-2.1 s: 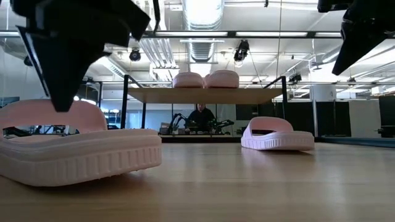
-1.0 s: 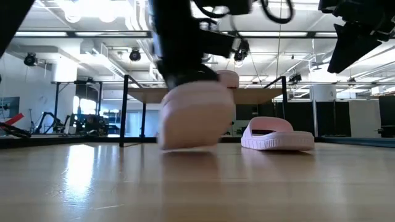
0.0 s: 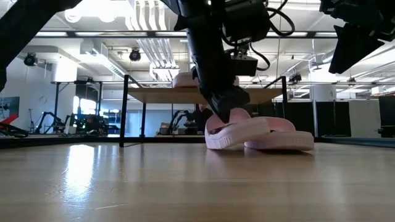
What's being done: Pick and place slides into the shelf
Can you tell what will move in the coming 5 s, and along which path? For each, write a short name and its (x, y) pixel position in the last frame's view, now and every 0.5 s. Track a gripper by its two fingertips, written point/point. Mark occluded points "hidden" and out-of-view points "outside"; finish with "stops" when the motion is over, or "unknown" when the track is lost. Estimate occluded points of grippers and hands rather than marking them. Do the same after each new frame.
black slide: hidden hidden hidden hidden hidden hidden hidden (72, 107) (84, 124) (89, 132) (91, 137)
robot's left gripper: (223, 119)/(225, 121) (211, 93)/(216, 98) (83, 26)/(80, 23) outside outside outside outside (97, 112)/(97, 112) (126, 130)/(126, 130) (127, 133)/(126, 136) (122, 106)/(119, 114)
robot's right gripper: (331, 73)/(337, 73) (332, 73)/(338, 73) (335, 75)/(338, 76) (331, 73)/(333, 74) (331, 73)/(333, 74) (330, 73)/(333, 74) (332, 77)/(335, 77) (333, 79)/(337, 79) (327, 64)/(332, 66) (344, 69)/(345, 71) (351, 63)/(350, 66)

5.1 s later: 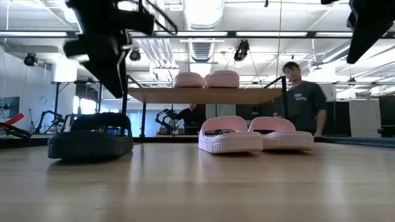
black slide: hidden hidden hidden hidden hidden (367, 107) (262, 49) (199, 71) (156, 107) (159, 118) (163, 129)
robot's left gripper: (125, 95)/(122, 101) (130, 27)/(127, 8) (121, 30)/(118, 12) (97, 25)/(88, 3) (82, 32)/(68, 12) (44, 48)/(25, 37) outside outside (1, 133)/outside (7, 143)/(2, 145) (22, 148)/(22, 151)
robot's right gripper: (351, 60)/(350, 63) outside outside outside outside (380, 83)/(380, 83) (232, 41)/(232, 41) (181, 77)/(181, 77) (156, 102)/(156, 102) (169, 120)/(169, 119) (167, 98)/(172, 90)

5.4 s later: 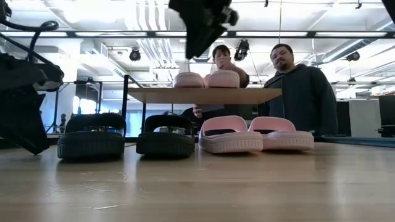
black slide: (92, 138) (94, 138) (101, 138) (103, 138) (103, 138) (113, 138) (120, 138) (120, 138) (123, 137) (127, 137) (127, 137)
black slide: (166, 138) (167, 138) (169, 138) (170, 138) (170, 138) (170, 138) (170, 138) (170, 138) (174, 138) (181, 138) (181, 138)
robot's left gripper: (35, 157)/(42, 152) (52, 150)/(64, 141) (85, 150)/(96, 143) (70, 127)/(77, 115) (7, 143)/outside (67, 162)/(68, 156) (43, 145)/(41, 139) (67, 131)/(73, 129) (94, 139)/(95, 139) (110, 144)/(110, 144) (90, 101)/(91, 101)
robot's right gripper: (189, 58)/(196, 56) (208, 64)/(214, 61) (217, 68)/(222, 65) (226, 71)/(231, 74) (221, 71)/(226, 72) (222, 70)/(227, 72) (226, 69)/(229, 71) (220, 71)/(223, 73) (220, 71)/(223, 73) (222, 72)/(225, 73) (203, 74)/(204, 76)

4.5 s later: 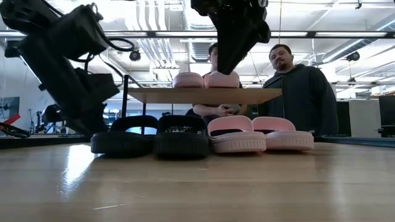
black slide: (127, 137) (127, 137) (127, 137) (127, 137) (128, 137) (129, 137) (132, 137) (136, 137) (141, 137) stops
robot's left gripper: (110, 144)/(110, 144) (90, 101)/(91, 101) (62, 113)/(62, 112) (64, 112)/(64, 111) (69, 110)/(69, 110) (83, 117)/(83, 117) (110, 140)/(110, 140) (114, 136)/(115, 136) (99, 104)/(99, 103) (110, 94)/(110, 93) (117, 95)/(117, 95)
robot's right gripper: (222, 72)/(225, 73) (203, 74)/(204, 76) (189, 94)/(189, 94) (178, 130)/(178, 130) (178, 146)/(178, 146) (170, 138)/(170, 138) (171, 137)/(171, 137) (177, 141)/(177, 141) (159, 124)/(159, 124) (135, 113)/(135, 113) (123, 128)/(123, 128)

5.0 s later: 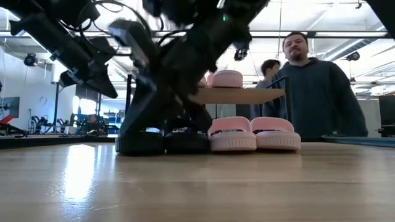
pink slide: (231, 135) (228, 135) (224, 135) (222, 134) (222, 134) (222, 134) (217, 134) (211, 134) stops
pink slide: (275, 134) (272, 134) (268, 134) (267, 134) (267, 134) (267, 134) (261, 133) (252, 132) stops
black slide: (187, 136) (186, 136) (185, 136) (184, 136) (184, 136) (184, 136) (180, 136) (175, 136) stops
robot's left gripper: (117, 95)/(117, 95) (116, 91)/(116, 91) (114, 92)/(114, 92) (115, 91)/(115, 91) (116, 87)/(116, 87) (120, 89)/(120, 89) (118, 101)/(118, 100) stops
robot's right gripper: (123, 128)/(123, 128) (130, 140)/(130, 140) (141, 139)/(141, 139) (151, 126)/(151, 126) (245, 122)/(245, 122) (329, 124)/(329, 124) (303, 134)/(303, 134) (278, 135)/(278, 135) (289, 140)/(289, 140) (251, 133)/(251, 133) (237, 146)/(237, 146)

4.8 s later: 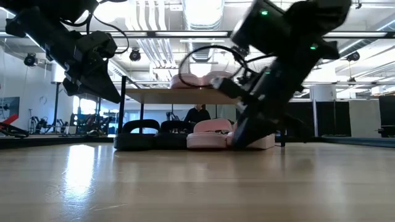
black slide: (137, 136) (137, 136) (137, 136) (139, 136) (140, 136) (140, 136) (140, 136) (142, 135) (144, 135) stops
robot's left gripper: (121, 100)/(121, 99) (120, 100)/(120, 100) (120, 101)/(120, 101) (120, 101)/(120, 101) (113, 105)/(113, 105) (119, 118)/(119, 117) (126, 126)/(126, 125) (100, 120)/(100, 120) (102, 110)/(103, 110) (103, 109)/(103, 109) (101, 114)/(102, 113)
robot's right gripper: (234, 149)/(234, 149) (267, 140)/(267, 140) (217, 134)/(217, 134) (212, 147)/(212, 147) (209, 136)/(209, 136) (196, 113)/(196, 113) (170, 105)/(170, 105) (142, 134)/(142, 134) (127, 143)/(127, 143) (133, 131)/(133, 131) (132, 101)/(132, 101)

